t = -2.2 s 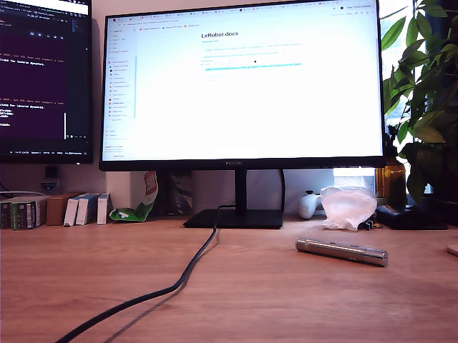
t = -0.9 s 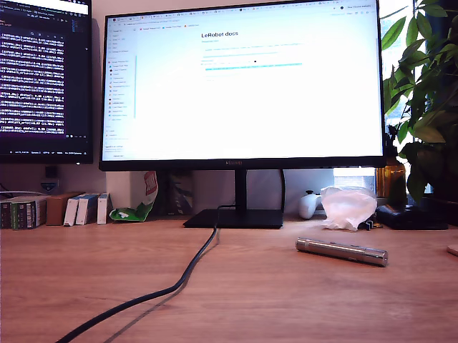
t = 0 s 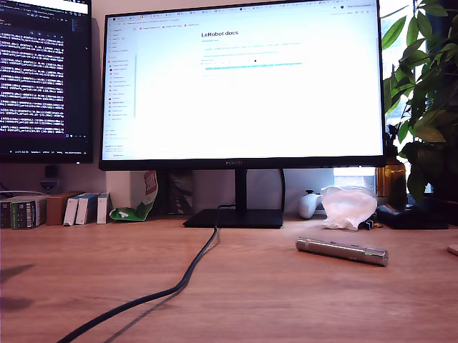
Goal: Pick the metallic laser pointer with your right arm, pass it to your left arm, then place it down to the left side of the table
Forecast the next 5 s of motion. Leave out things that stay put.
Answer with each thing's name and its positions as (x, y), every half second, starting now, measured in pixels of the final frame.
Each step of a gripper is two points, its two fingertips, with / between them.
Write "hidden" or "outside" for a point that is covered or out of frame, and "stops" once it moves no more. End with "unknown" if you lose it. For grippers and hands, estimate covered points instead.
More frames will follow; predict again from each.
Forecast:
metallic laser pointer: (342, 252) (342, 252) (342, 252) (342, 252) (342, 252) (342, 252) (342, 251) (334, 240) (311, 215) (251, 178) (216, 139)
left gripper: outside outside (14, 154)/(11, 161) (30, 156)/(27, 162) (35, 156)/(31, 163) (35, 156)/(32, 163) (35, 156)/(32, 163) (39, 150)/(36, 157) (49, 136)/(46, 143) (75, 130)/(72, 139) (110, 123)/(107, 143)
right gripper: outside outside (380, 164)/(384, 164) (371, 216)/(380, 216) (353, 235)/(373, 233) (355, 255)/(374, 252) (356, 261)/(371, 257) (347, 251)/(360, 247) (324, 223)/(335, 220) (263, 186)/(274, 185) (225, 145)/(238, 151)

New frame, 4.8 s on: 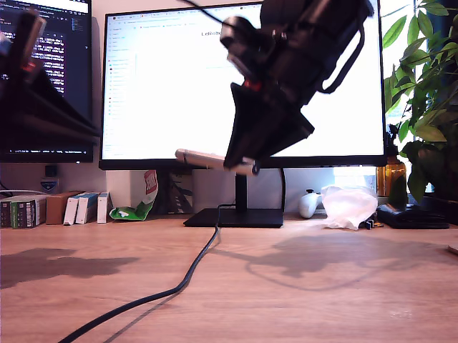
metallic laser pointer: (217, 161) (215, 106) (199, 94) (172, 82) (165, 81) (166, 86) (161, 123) (126, 190) (75, 188) (25, 186) (13, 209)
left gripper: (99, 132)/(97, 144) (127, 109)/(123, 141) (148, 71)/(146, 105) (166, 58)/(164, 91) (171, 64)/(164, 87) (171, 68)/(163, 90) (164, 101)/(155, 119) (132, 165)/(123, 177) (88, 178)/(80, 182) (44, 190)/(37, 186) (18, 224)/(23, 218)
right gripper: (227, 168)/(239, 169) (223, 111)/(237, 122) (203, 99)/(217, 112) (176, 87)/(192, 102) (167, 83)/(185, 101) (169, 83)/(193, 106) (203, 104)/(228, 124) (234, 117)/(256, 136) (230, 115)/(251, 133) (226, 112)/(247, 129) (213, 105)/(234, 124)

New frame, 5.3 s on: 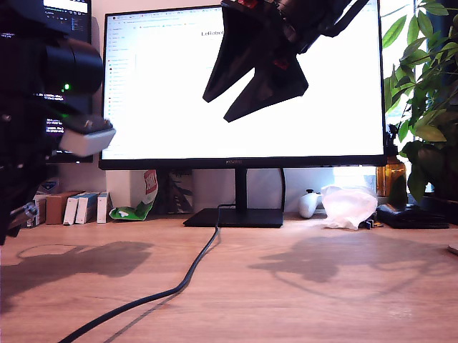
metallic laser pointer: (6, 222) (7, 241) (11, 258) (17, 267) stops
left gripper: (2, 245)/(15, 237) (1, 263)/(15, 254) (0, 273)/(16, 265) (15, 251)/(28, 242) (80, 157)/(85, 153) (110, 106)/(115, 101) outside outside outside outside outside
right gripper: (205, 101)/(227, 121) (205, 101)/(226, 121) (205, 100)/(225, 120) (207, 102)/(226, 120) (226, 111)/(236, 119) (259, 108)/(263, 111) outside outside outside outside outside

